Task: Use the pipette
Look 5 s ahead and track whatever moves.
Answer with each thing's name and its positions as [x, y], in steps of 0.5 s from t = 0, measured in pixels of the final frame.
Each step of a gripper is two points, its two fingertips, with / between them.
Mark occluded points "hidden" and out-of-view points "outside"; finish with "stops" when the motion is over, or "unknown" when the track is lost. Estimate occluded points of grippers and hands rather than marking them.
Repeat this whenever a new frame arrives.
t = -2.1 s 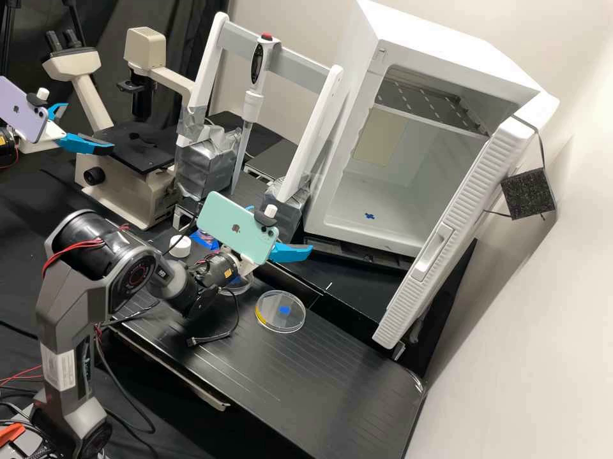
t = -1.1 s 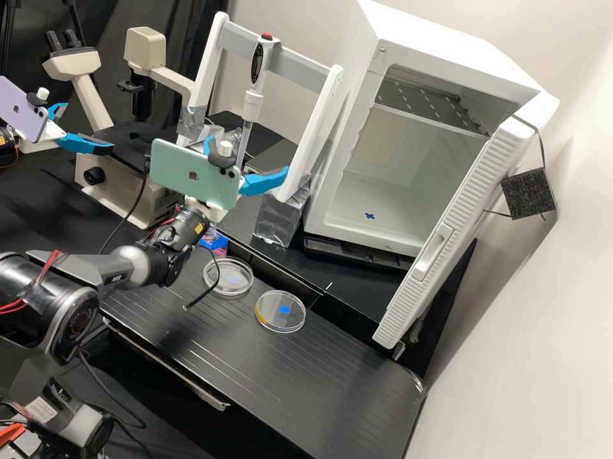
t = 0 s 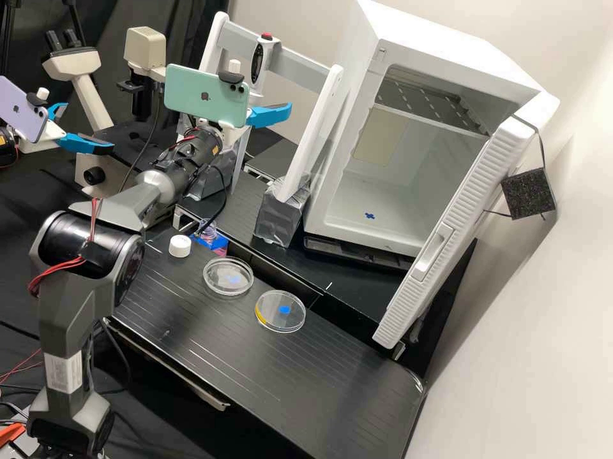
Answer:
white pipette with red button: [252, 106] [252, 106] [252, 106] [252, 106] [252, 106] [252, 106] [252, 103] [258, 99] [250, 113] [242, 127] [237, 138]
right gripper: [224, 77]/[291, 104] [231, 79]/[296, 105] [236, 82]/[292, 104] [239, 84]/[284, 100] [249, 90]/[270, 97] [249, 89]/[269, 95] [249, 87]/[269, 93] [254, 84]/[276, 91] [247, 96]/[269, 105] [240, 109]/[262, 120] [235, 119]/[256, 129]

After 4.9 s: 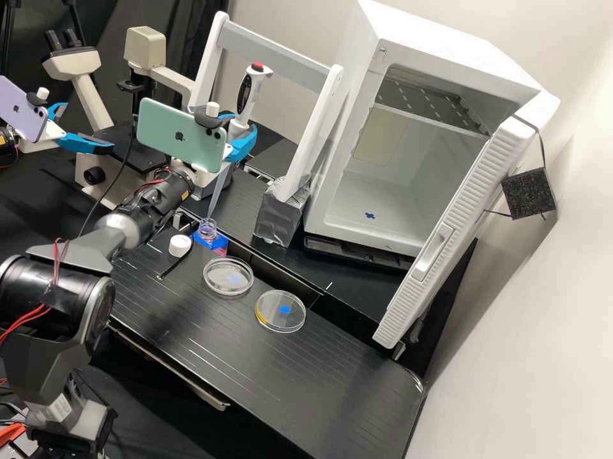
white pipette with red button: [237, 135] [238, 152] [239, 162] [235, 164] [231, 167] [228, 169] [240, 150] [243, 147] [246, 162] [239, 142] [233, 123]
right gripper: [235, 116]/[256, 125] [236, 132]/[256, 143] [238, 140]/[258, 151] [233, 143]/[253, 155] [229, 147]/[249, 158] [224, 151]/[244, 162] [239, 128]/[260, 141] [239, 129]/[262, 141] [241, 143]/[266, 154] [235, 125]/[259, 135] [228, 106]/[252, 116]

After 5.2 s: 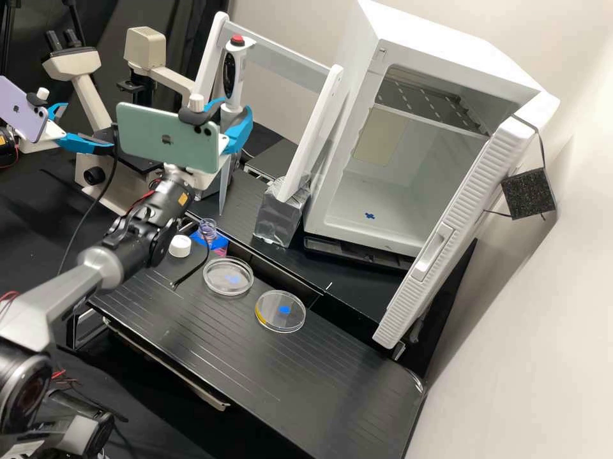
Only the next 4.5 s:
white pipette with red button: [230, 116] [238, 101] [249, 88] [253, 93] [254, 98] [254, 103] stops
right gripper: [225, 99]/[249, 108] [234, 85]/[256, 92] [244, 73]/[266, 79] [248, 77]/[269, 84] [249, 82]/[269, 89] [247, 86]/[271, 94] [242, 84]/[275, 95] [238, 82]/[280, 96] [227, 79]/[284, 99] [207, 69]/[278, 98]

